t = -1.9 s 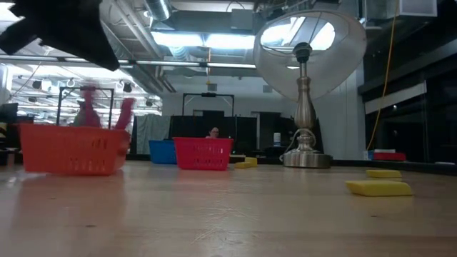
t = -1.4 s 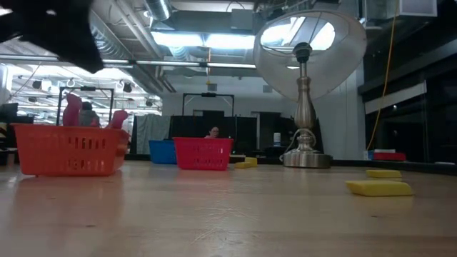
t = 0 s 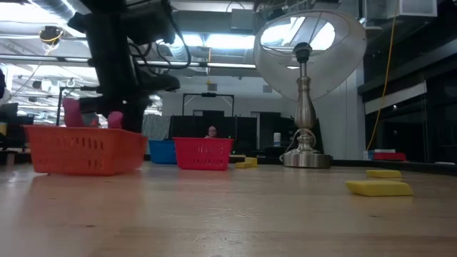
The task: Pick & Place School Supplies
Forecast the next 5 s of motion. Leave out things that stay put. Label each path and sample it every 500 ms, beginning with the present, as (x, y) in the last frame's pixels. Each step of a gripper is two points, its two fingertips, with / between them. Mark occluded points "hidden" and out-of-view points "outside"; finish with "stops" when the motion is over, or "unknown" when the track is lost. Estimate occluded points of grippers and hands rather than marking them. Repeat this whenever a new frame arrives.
orange plastic basket: (85, 150) (95, 150) (104, 151) (107, 151) (109, 151) (109, 151) (109, 151) (114, 151) stops
pink scissors: (77, 128) (80, 129) (84, 130) (87, 130) (91, 131) (91, 131) (91, 131) (99, 131) (103, 131) stops
pink scissors: (114, 133) (113, 134) (112, 134) (116, 134) (120, 135) (120, 135) (120, 135) (131, 135) (136, 136) stops
robot's left gripper: (136, 147)/(136, 147) (157, 143)/(157, 143) (155, 139)/(155, 139) (158, 138)/(158, 138) (161, 133)/(161, 133) (72, 95)/(72, 95) (43, 132)/(43, 132) (60, 135)/(60, 135) (51, 121)/(51, 121) outside outside

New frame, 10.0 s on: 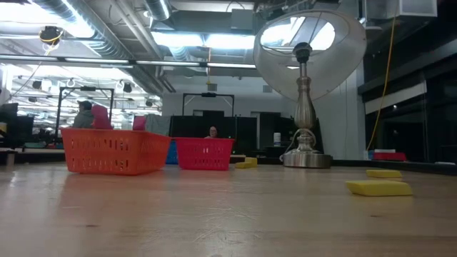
pink scissors: hidden hidden hidden hidden (119, 55) (116, 72) (114, 89) (113, 106) (115, 122) (111, 131) (111, 131)
robot's left gripper: outside outside outside outside (95, 64)/(97, 64) (40, 71)/(43, 69) (51, 75)/(55, 73) (79, 111)/(83, 110) (84, 117)/(97, 116) (135, 77)/(152, 66) outside
robot's right gripper: outside outside outside outside outside outside outside outside outside outside outside/(447, 14)

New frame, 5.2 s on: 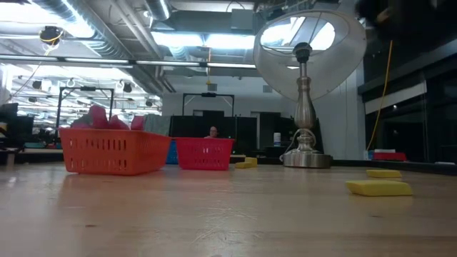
yellow eraser: (379, 188) (379, 188) (379, 188) (383, 188) (300, 55) (260, 22) (251, 12) (247, 7) (238, 29) (226, 57) (203, 105)
robot's left gripper: outside outside outside outside outside outside (221, 1)/outside (223, 19)/outside (232, 3)/outside (217, 37)/(219, 35) (197, 99)/(198, 98)
robot's right gripper: outside/(405, 24) (420, 155)/(369, 153) (408, 191)/(370, 180) (408, 189)/(385, 184) (305, 43)/(299, 55) (256, 5)/(255, 15) (253, 1)/(252, 11) outside/(248, 5) outside/(246, 3) outside/(257, 22) (295, 3)/(298, 29)

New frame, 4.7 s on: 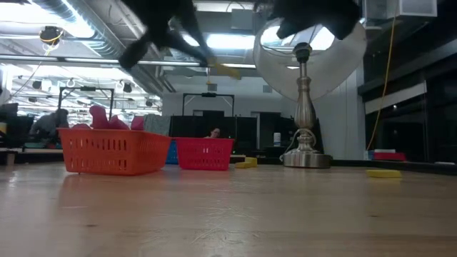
red plastic basket: (204, 153) (207, 153) (213, 153) stops
yellow eraser: (222, 69) (211, 122) (223, 148) stops
yellow eraser: (383, 173) (383, 173) (383, 173) (383, 173) (383, 173) (383, 173) (383, 173) (373, 170) (358, 166) (341, 173) (341, 173)
robot's left gripper: (212, 62)/(213, 61) (199, 103)/(204, 101) (212, 66)/(220, 61) outside outside outside outside outside outside outside outside
robot's right gripper: (275, 4)/(278, 27) (295, 5)/(301, 30) (347, 65)/(351, 76) (433, 141)/(424, 138) (428, 123)/(406, 123) (388, 145)/(375, 143) (391, 158)/(370, 155) (397, 176)/(378, 174) (358, 158)/(351, 158) (257, 77)/(257, 78) (356, 156)/(342, 156)

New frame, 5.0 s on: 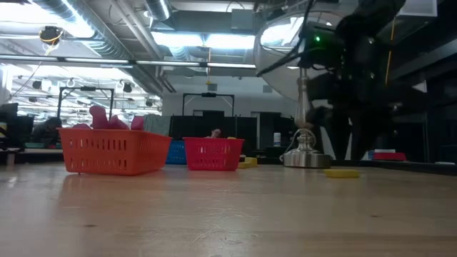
yellow eraser: (341, 173) (341, 173) (317, 156) (248, 113) (211, 118) hidden hidden hidden hidden hidden hidden
robot's right gripper: (356, 156)/(342, 156) (350, 170)/(335, 168) (344, 173)/(337, 172) (232, 81)/(232, 83) (200, 116)/(202, 118) (203, 126)/(206, 128) (203, 127)/(206, 129) (212, 121)/(215, 123) (245, 127)/(245, 127) (252, 139)/(252, 139) (244, 136)/(244, 136)

